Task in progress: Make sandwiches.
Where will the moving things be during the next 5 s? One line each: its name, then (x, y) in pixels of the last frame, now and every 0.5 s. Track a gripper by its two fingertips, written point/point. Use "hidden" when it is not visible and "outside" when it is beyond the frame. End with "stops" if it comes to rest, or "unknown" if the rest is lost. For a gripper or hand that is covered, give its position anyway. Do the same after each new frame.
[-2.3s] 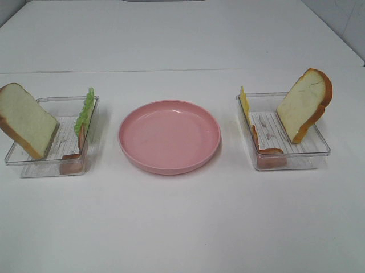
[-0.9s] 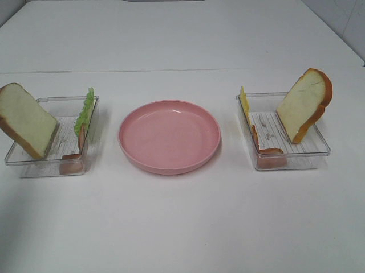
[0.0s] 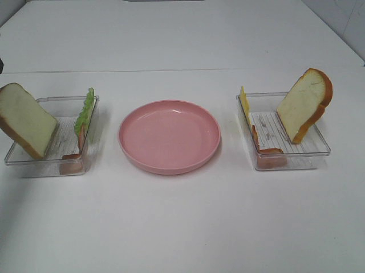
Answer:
white bread slice: (26, 121) (27, 121) (27, 121) (28, 120) (23, 89) (60, 46) (144, 57) (182, 94) (186, 115) (182, 122) (177, 125)
left gripper: outside outside outside (21, 114)/(30, 111) (14, 81)/(24, 78) (51, 37)/(60, 32) (140, 48)/(149, 42) (175, 87)/(184, 81) (178, 108)/(186, 102) (173, 114)/(182, 109) (163, 119)/(183, 112)

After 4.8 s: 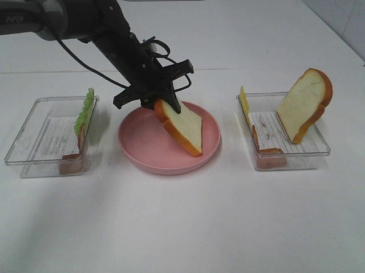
white bread slice: (179, 126) (173, 125) (172, 129) (166, 134) stops
left gripper: (171, 118)/(180, 113) (152, 121)/(187, 109) (144, 126)/(188, 115) (134, 95)/(177, 83) (103, 90)/(149, 79) (72, 87)/(120, 76) (50, 92)/(99, 82) (55, 110)/(97, 105) (58, 109)/(93, 105) (67, 116)/(93, 112) (81, 111)/(88, 110)

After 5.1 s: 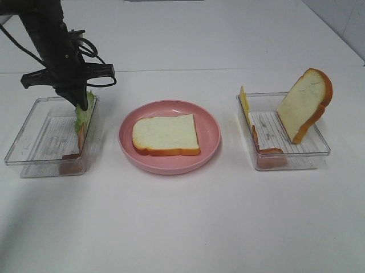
green lettuce leaf: (84, 115) (86, 99) (95, 51) (118, 28) (166, 64) (174, 85) (182, 106) (187, 120) (183, 124) (174, 130) (169, 132)
left gripper: (83, 110)/(87, 110) (86, 93)/(90, 93) (88, 66)/(91, 65) outside (165, 53)/(169, 49) (172, 74)/(176, 70) (179, 96)/(182, 92) (182, 111)/(185, 107) (172, 115)/(184, 110) (152, 122)/(187, 112) (137, 96)/(180, 85)

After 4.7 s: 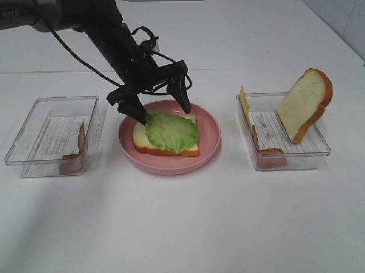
bacon strip: (76, 152) (76, 152) (76, 152) (76, 152) (76, 152) (76, 152) (76, 152) (76, 152) (76, 152) (76, 152) (75, 140)
left gripper: (145, 124)/(188, 113) (133, 83)/(176, 72) (100, 35)/(147, 29) (37, 76)/(96, 70) (39, 126)/(95, 124) (55, 143)/(103, 140) (61, 143)/(100, 141) (69, 143)/(93, 142) (73, 142)/(88, 142) (80, 141)/(84, 141) (75, 127)/(79, 127)

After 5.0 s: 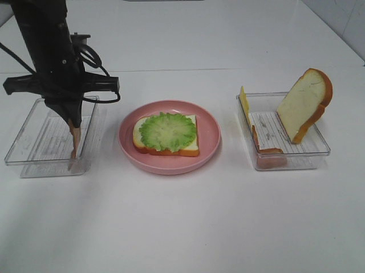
bacon strip: (75, 140) (115, 83) (153, 68) (189, 102) (201, 108) (199, 120) (186, 120) (180, 125) (178, 128) (177, 132) (176, 133)
left gripper: (75, 127)/(79, 127) (110, 67)/(114, 64) (156, 47)/(160, 43) (191, 83)/(195, 78) (203, 90)/(207, 86) (197, 102)/(200, 99) (175, 105)/(179, 101) (157, 106)/(164, 103) (120, 74)/(142, 73) (83, 42)/(120, 43) outside

